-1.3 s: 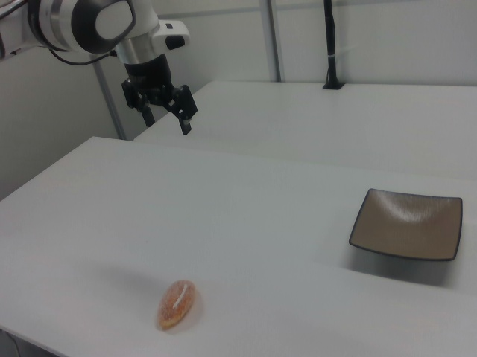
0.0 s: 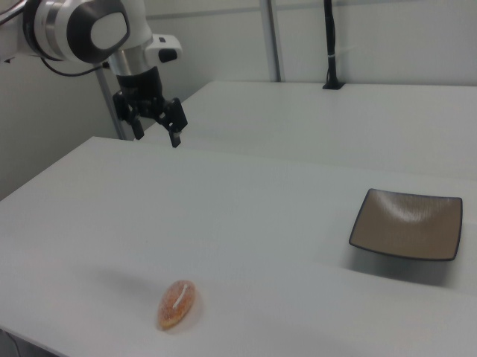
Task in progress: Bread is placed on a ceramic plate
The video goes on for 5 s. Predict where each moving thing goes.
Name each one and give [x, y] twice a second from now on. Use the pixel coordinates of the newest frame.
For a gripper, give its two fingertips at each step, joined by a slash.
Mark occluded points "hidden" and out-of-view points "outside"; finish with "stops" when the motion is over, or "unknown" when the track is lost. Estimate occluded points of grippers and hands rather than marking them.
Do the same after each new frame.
oval bread roll: [177, 305] [177, 305] [177, 305] [177, 305] [177, 305] [177, 305] [177, 305] [179, 299] [185, 280] [212, 239] [271, 226]
gripper: [177, 145]/[143, 138] [158, 183]/[123, 177] [155, 241]/[118, 238] [173, 275]/[136, 271] [185, 290]/[149, 287] [197, 303]/[162, 300] [197, 309]/[165, 307] [188, 312]/[176, 311] [193, 291]/[184, 290] [219, 245]/[210, 244] [276, 216]/[265, 215]

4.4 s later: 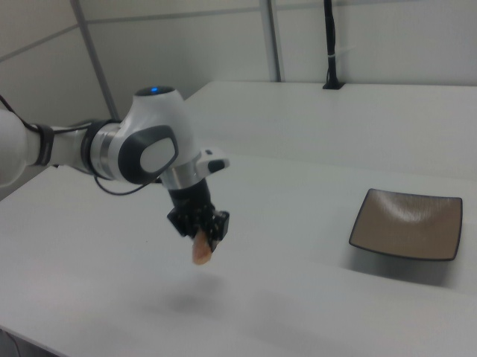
oval bread roll: [204, 241] [264, 228] [323, 215] [364, 210] [383, 214] [402, 219] [406, 222] [409, 226] stops
gripper: [215, 251]/[206, 250] [267, 218]/[257, 217] [331, 214]/[320, 214] [379, 216]/[369, 215] [407, 219]/[397, 218] [418, 220]/[394, 218] [424, 213]/[386, 212] [385, 161]/[348, 158] [295, 144]/[263, 130] [193, 145]/[165, 130] [155, 145]/[125, 135]

